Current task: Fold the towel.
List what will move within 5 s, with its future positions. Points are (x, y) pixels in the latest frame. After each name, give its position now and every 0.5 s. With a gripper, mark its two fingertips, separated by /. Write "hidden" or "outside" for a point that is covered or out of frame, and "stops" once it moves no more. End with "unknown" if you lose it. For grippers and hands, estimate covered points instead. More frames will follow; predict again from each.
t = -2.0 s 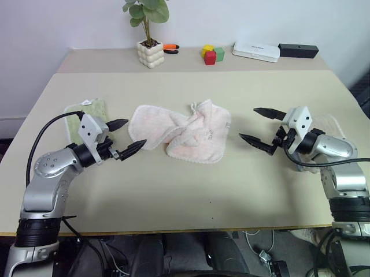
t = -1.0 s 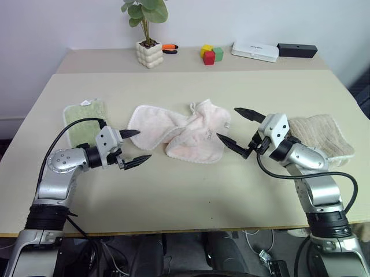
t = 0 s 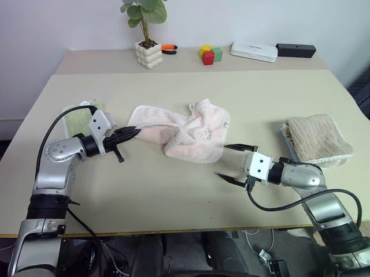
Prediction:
pale pink towel: (183, 131) (184, 130) (172, 114) (158, 45) (176, 119) (183, 144) (184, 139) (186, 136) stops
left gripper: (139, 128)/(141, 130) (139, 123)/(141, 125) (117, 85)/(119, 87) (73, 2)/(75, 5) (110, 118)/(112, 121) (106, 166)/(108, 170) (114, 126)/(116, 129) (121, 119)/(122, 122) (125, 116)/(126, 118) (116, 106)/(134, 121) (145, 90)/(150, 92)
right gripper: (224, 146)/(217, 174) (210, 147)/(208, 155) (226, 96)/(226, 99) (246, 14)/(245, 17) (244, 128)/(243, 132) (263, 162)/(261, 166) (260, 125)/(257, 130) (255, 121)/(253, 125) (252, 119)/(250, 122) (254, 106)/(242, 130) (237, 93)/(233, 98)

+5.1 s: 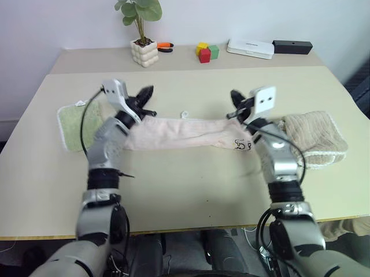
pale pink towel: (186, 134) (186, 134) (187, 134) (187, 134) (187, 134) (187, 134) (184, 133) (178, 133) (175, 134) stops
left gripper: (151, 87)/(153, 87) (144, 108)/(146, 108) (135, 116)/(140, 119) (145, 106)/(158, 122) (147, 120)/(156, 139) (149, 124)/(158, 144) (148, 123)/(158, 142) (147, 119)/(157, 138) stops
right gripper: (234, 90)/(231, 92) (236, 112)/(233, 113) (245, 124)/(242, 125) (248, 134)/(245, 133) (254, 145)/(251, 138) (256, 140)/(253, 135) (242, 136)/(239, 136) (217, 134)/(214, 137) (191, 140)/(187, 146) (187, 126)/(181, 134) (200, 104)/(193, 109)

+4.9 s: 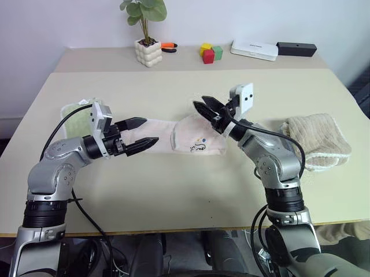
pale pink towel: (174, 135) (172, 136) (175, 136) (175, 136) (179, 137) (194, 130) (208, 126) (214, 134) (214, 134) stops
left gripper: (147, 119)/(159, 138) (142, 127)/(158, 137) (122, 147)/(138, 141) (124, 145)/(126, 150) (136, 134)/(135, 138) (176, 122)/(176, 124) (217, 124)/(223, 130) (227, 143)/(245, 158) (219, 129)/(230, 137) (211, 115)/(214, 117) (204, 124)/(209, 125)
right gripper: (202, 96)/(193, 102) (195, 134)/(193, 136) (212, 114)/(197, 130) (235, 116)/(225, 143) (230, 113)/(218, 140) (255, 117)/(240, 143) (267, 115)/(250, 140) (271, 111)/(251, 136) (250, 112)/(238, 126) (230, 113)/(225, 117) (224, 125)/(219, 127)

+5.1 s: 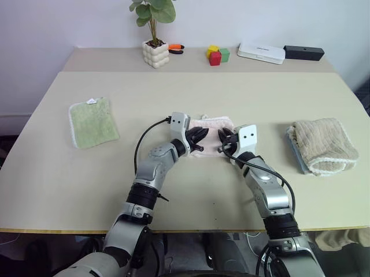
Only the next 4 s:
pale pink towel: (212, 137) (212, 136) (213, 136) (222, 133) (213, 122) (138, 86) (73, 77) (86, 112) (85, 113)
left gripper: (203, 128)/(209, 129) (191, 132)/(196, 136) (189, 137)/(185, 141) (210, 128)/(204, 134) (198, 117)/(196, 120) (131, 80)/(132, 83) (72, 73)/(74, 76) (91, 122)/(92, 125) (119, 123)/(112, 135)
right gripper: (223, 128)/(218, 130) (244, 114)/(229, 126) (256, 103)/(238, 124) (252, 101)/(233, 122) (251, 96)/(232, 118) (244, 95)/(226, 117) (238, 97)/(222, 120) (238, 97)/(223, 120) (234, 103)/(221, 126)

